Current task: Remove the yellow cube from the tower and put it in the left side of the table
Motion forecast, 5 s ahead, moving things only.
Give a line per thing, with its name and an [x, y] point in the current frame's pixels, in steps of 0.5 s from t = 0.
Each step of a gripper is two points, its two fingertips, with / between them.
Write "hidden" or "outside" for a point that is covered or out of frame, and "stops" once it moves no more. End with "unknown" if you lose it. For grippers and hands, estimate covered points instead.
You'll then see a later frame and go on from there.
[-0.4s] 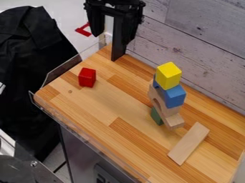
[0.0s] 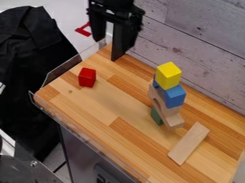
yellow cube: [168, 76] [168, 76] [168, 76] [168, 76] [168, 76] [168, 76] [168, 76] [162, 66] [139, 56] [118, 59] [116, 70]
black robot gripper: [100, 40]/[125, 50] [116, 45]/[140, 56] [132, 49]/[154, 63] [147, 55]/[167, 71] [155, 63]/[171, 83] [153, 65]/[170, 83] [157, 73]/[175, 92] [152, 66]/[169, 80] [129, 60]/[146, 68] [107, 65]/[126, 70] [106, 77]/[124, 81]

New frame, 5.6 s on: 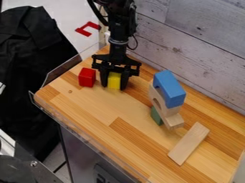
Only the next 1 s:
black robot gripper: [105, 86]/[123, 90] [103, 80]/[128, 85] [105, 57]/[132, 63]

